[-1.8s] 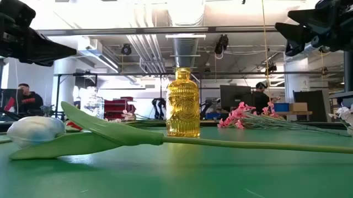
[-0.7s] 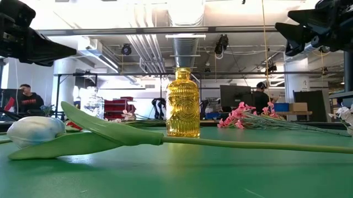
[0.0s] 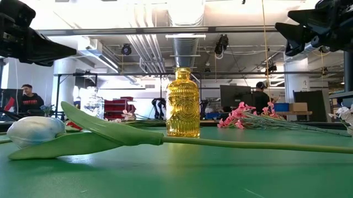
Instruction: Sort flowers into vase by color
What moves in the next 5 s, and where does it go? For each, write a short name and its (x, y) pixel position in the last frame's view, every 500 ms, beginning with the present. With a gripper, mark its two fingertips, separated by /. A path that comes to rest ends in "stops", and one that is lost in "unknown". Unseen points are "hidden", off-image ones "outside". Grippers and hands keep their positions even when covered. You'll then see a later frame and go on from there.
robot's left gripper: (75, 51)/(75, 51) (75, 51)/(75, 51) (75, 51)/(75, 51) (75, 51)/(75, 51) (75, 51)/(75, 51) (75, 51)/(75, 51) (75, 19)/(75, 19) (79, 22)/(79, 22) (60, 56)/(60, 56) (32, 64)/(37, 63) (50, 89)/(63, 88)
robot's right gripper: (282, 23)/(272, 34) (282, 23)/(272, 34) (282, 23)/(272, 34) (282, 23)/(272, 34) (276, 23)/(268, 37) (265, 8)/(260, 22) (250, 11)/(247, 24) (248, 6)/(245, 20) (247, 2)/(244, 16) (247, 4)/(244, 18) (248, 9)/(245, 23)

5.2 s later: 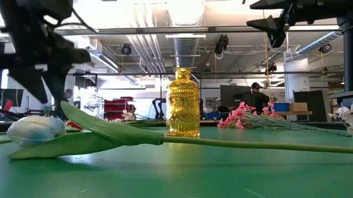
red tulip: (43, 132) (43, 132) (45, 131) (51, 125) (71, 82) (103, 24) (132, 16) (161, 22) (179, 29) (180, 38) (179, 48)
robot's left gripper: (47, 105)/(60, 104) (47, 131)/(61, 130) (53, 135)/(61, 135) (59, 130)/(59, 130) (92, 85)/(92, 85) outside outside outside outside outside outside
robot's right gripper: (248, 10)/(246, 24) (248, 10)/(246, 24) (248, 10)/(246, 24) (248, 10)/(246, 24) (248, 11)/(246, 25) (249, 15)/(246, 28) (258, 5)/(252, 21) (256, 9)/(250, 25) stops

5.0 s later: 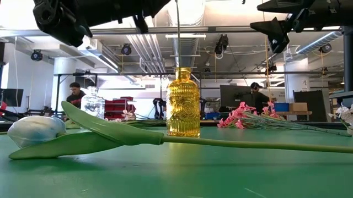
red tulip: (179, 48) (176, 50) (172, 51) (169, 53) stops
robot's left gripper: outside (182, 7)/outside (179, 22)/(184, 10) (156, 31)/(160, 19) (131, 48)/(132, 38) (114, 47)/(112, 40) (104, 57)/(104, 44) (97, 59)/(96, 47) (96, 59)/(96, 50) stops
robot's right gripper: (255, 10)/(250, 25) (256, 10)/(250, 26) (256, 10)/(250, 26) (255, 10)/(250, 26) (253, 13)/(249, 28) (246, 46)/(248, 59) (267, 72)/(275, 78) (256, 74)/(266, 81) (252, 91)/(267, 96) (257, 113)/(272, 113) (257, 125)/(270, 124)

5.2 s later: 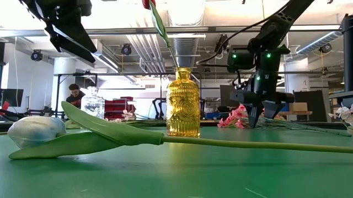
pink flower bunch: (269, 120) (266, 120) (256, 109) (234, 77) (213, 38) (216, 29) (211, 22) (194, 29) (195, 32) (195, 36) (195, 39)
robot's left gripper: (94, 61)/(95, 52) (96, 59)/(97, 50) (98, 57)/(99, 48) (100, 56)/(102, 45) (100, 55)/(102, 45) stops
robot's right gripper: (257, 127)/(269, 126) (259, 126)/(265, 126) (256, 122)/(257, 122) (219, 64)/(219, 64) (210, 37)/(210, 37) (213, 7)/(213, 7) outside outside outside outside outside

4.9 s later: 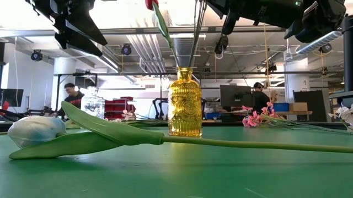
pink flower bunch: (195, 38) (195, 39) (195, 41) (195, 44) (191, 48) (193, 51) (195, 51) stops
robot's left gripper: (102, 54)/(105, 44) (101, 53)/(104, 43) (101, 53)/(105, 43) (101, 52)/(105, 43) (101, 52)/(105, 43) (101, 53)/(105, 43) (80, 69)/(86, 59) (52, 81)/(63, 75) (45, 83)/(56, 78) (45, 86)/(56, 81) (48, 86)/(58, 83)
robot's right gripper: outside outside outside outside/(196, 2) (192, 11)/(193, 24) (201, 5)/(201, 23) (208, 10)/(208, 30) (214, 13)/(214, 34) (232, 37)/(235, 56) (242, 62)/(250, 77) (250, 85)/(261, 94)

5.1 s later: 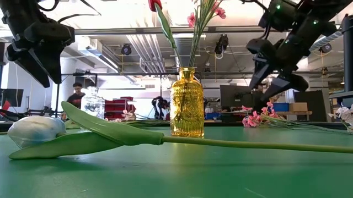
white flower bunch: (344, 118) (344, 118) (344, 118) (344, 118) (344, 118) (344, 118) (344, 119) (345, 120) (343, 117) (309, 82) (267, 38)
robot's left gripper: (48, 86)/(58, 83) (50, 85)/(59, 83) (50, 85)/(59, 83) (51, 85)/(60, 83) (54, 84)/(62, 82) (55, 84)/(62, 82) (55, 84)/(62, 82) (60, 82)/(67, 80) (65, 79)/(71, 76) (100, 43)/(99, 32) (113, 11)/outside
robot's right gripper: (253, 88)/(264, 97) (271, 82)/(284, 89) (300, 73)/(316, 81) (342, 38)/outside outside outside outside outside outside outside (267, 27)/(268, 27)

